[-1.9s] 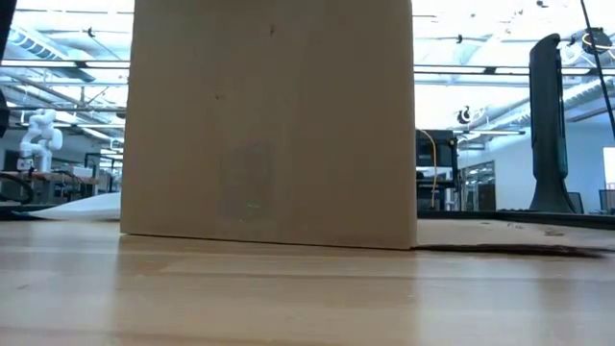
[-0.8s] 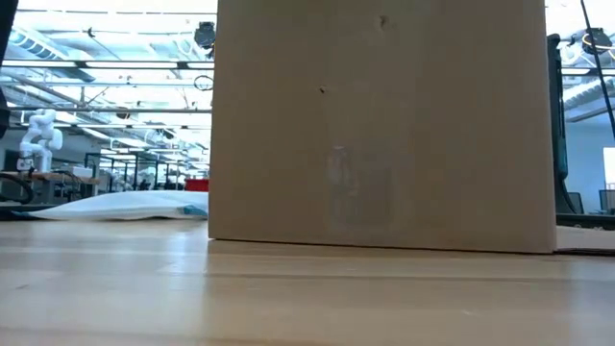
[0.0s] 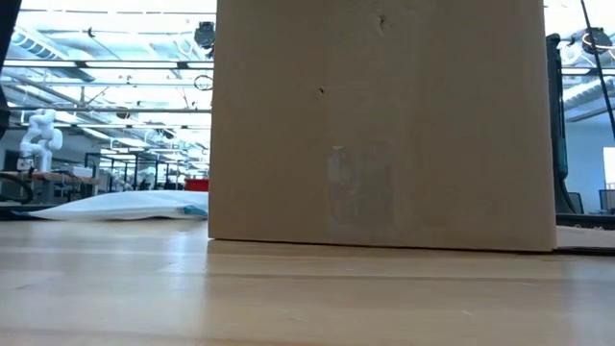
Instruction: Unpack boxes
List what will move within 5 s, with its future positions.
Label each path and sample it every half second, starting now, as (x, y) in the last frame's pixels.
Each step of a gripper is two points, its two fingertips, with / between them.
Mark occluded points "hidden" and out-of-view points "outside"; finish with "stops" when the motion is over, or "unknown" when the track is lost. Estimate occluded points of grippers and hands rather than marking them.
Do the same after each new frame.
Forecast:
brown cardboard box: (379, 106) (340, 104) (277, 106) (275, 106) (275, 106) (275, 106) (275, 106) (275, 106) (287, 107) (300, 108) (312, 110)

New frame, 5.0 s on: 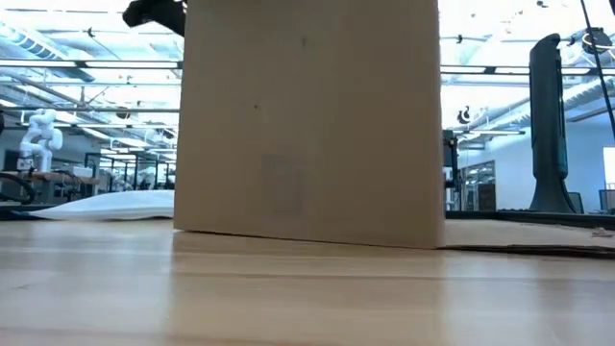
brown cardboard box: (312, 110) (376, 103) (392, 102) (392, 102) (395, 102) (411, 101) (417, 101) stops
left gripper: (229, 46)/(234, 37) (256, 50)/(262, 40) (261, 46)/(266, 37) (258, 30)/(264, 20) (259, 25)/(265, 15) outside outside outside outside outside outside

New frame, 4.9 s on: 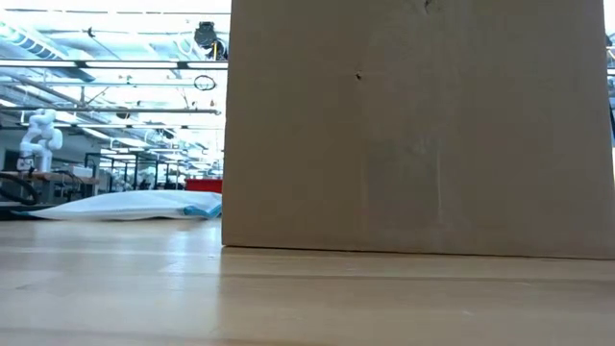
brown cardboard box: (417, 101) (417, 101) (416, 101) (428, 101) (439, 100) (457, 99) (485, 98) (499, 100) (509, 100) (512, 100) (515, 100)

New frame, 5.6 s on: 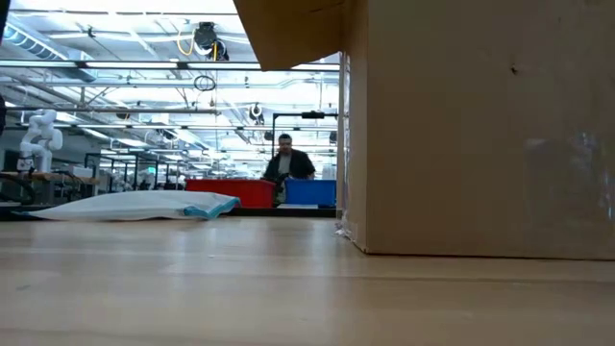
brown cardboard box: (518, 100) (493, 94) (470, 92) (448, 92) (432, 95) (423, 100) (408, 101) (388, 102) (377, 104) (369, 107) (368, 108)

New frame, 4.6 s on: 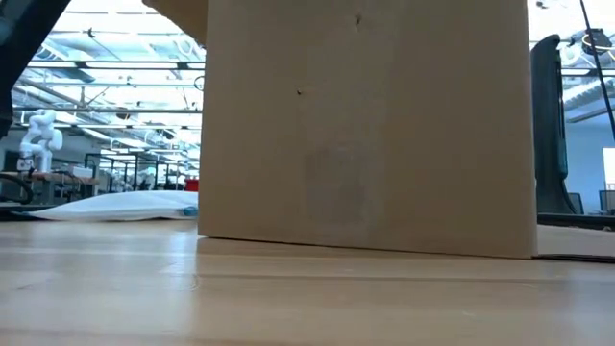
brown cardboard box: (368, 108) (368, 108) (368, 108) (368, 108) (369, 108) (383, 106) (419, 103) (455, 100) (494, 94) (494, 94) (436, 96)

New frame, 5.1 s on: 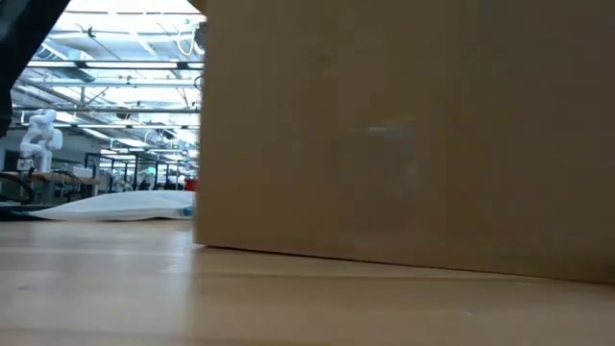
brown cardboard box: (421, 96) (362, 103) (304, 109) (274, 108) (270, 107) (272, 111) (272, 112) (272, 112) (273, 112) (300, 113) (316, 113)
right gripper: outside outside (398, 5)/(407, 17) (385, 31)/(395, 45) (398, 32)/(409, 47) outside outside outside outside outside outside

